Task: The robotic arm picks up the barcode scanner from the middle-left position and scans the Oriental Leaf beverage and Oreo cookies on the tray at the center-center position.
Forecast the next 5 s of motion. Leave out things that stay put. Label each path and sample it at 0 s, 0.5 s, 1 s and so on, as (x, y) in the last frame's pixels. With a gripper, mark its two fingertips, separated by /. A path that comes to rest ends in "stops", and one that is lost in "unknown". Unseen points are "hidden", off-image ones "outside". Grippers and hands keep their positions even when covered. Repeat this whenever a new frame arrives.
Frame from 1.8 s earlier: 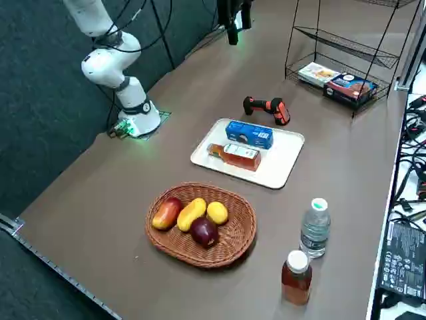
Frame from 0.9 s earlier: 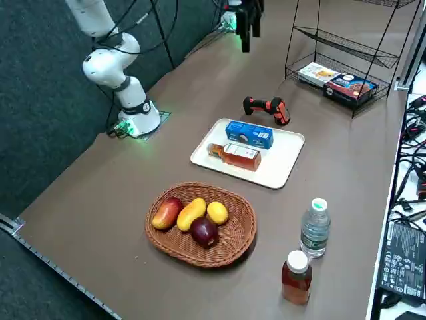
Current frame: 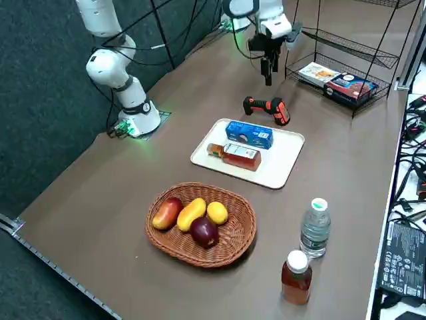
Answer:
black and orange barcode scanner: (268, 109) (268, 109) (268, 109) (268, 109) (268, 109) (268, 108) (269, 107) (270, 104) (269, 102) (261, 106) (253, 109)
gripper: (268, 85)/(275, 71) (264, 100)/(271, 86) (260, 105)/(269, 92) (261, 109)/(270, 96) (261, 110)/(270, 98) (262, 112)/(270, 100) (265, 111)/(269, 105) (266, 110)/(270, 104) (265, 105)/(270, 99) (259, 105)/(264, 99) (248, 115)/(253, 108)

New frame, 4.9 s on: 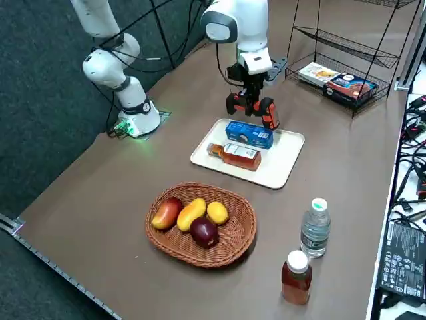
black and orange barcode scanner: (254, 109) (251, 110) (249, 110) (242, 116) (234, 124) (227, 130) (228, 134) (230, 137) (234, 134) (245, 121) (257, 108)
gripper: (249, 114)/(254, 108) (246, 115)/(251, 108) (245, 115)/(250, 108) (230, 125)/(235, 117) (222, 135)/(227, 126) (224, 136)/(228, 126) (226, 138)/(230, 128) (226, 143)/(230, 133) (227, 144)/(231, 134) (237, 136)/(241, 126) (253, 114)/(256, 105)

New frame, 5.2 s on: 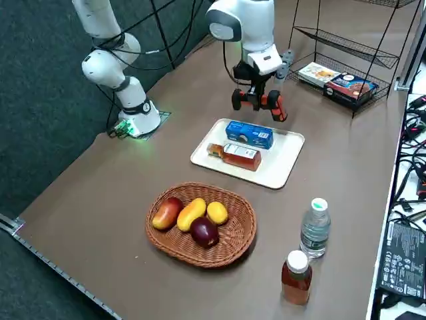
black and orange barcode scanner: (260, 103) (266, 101) (268, 102) (270, 102) (272, 103) (272, 105) stops
gripper: (256, 109)/(260, 101) (262, 106)/(265, 98) (265, 105)/(268, 98) (267, 105)/(271, 98) (267, 107)/(271, 99) (267, 112)/(271, 105) (267, 111)/(271, 104) (268, 111)/(276, 97) (278, 90)/(286, 74) (279, 63)/(290, 46) (263, 47)/(274, 31)

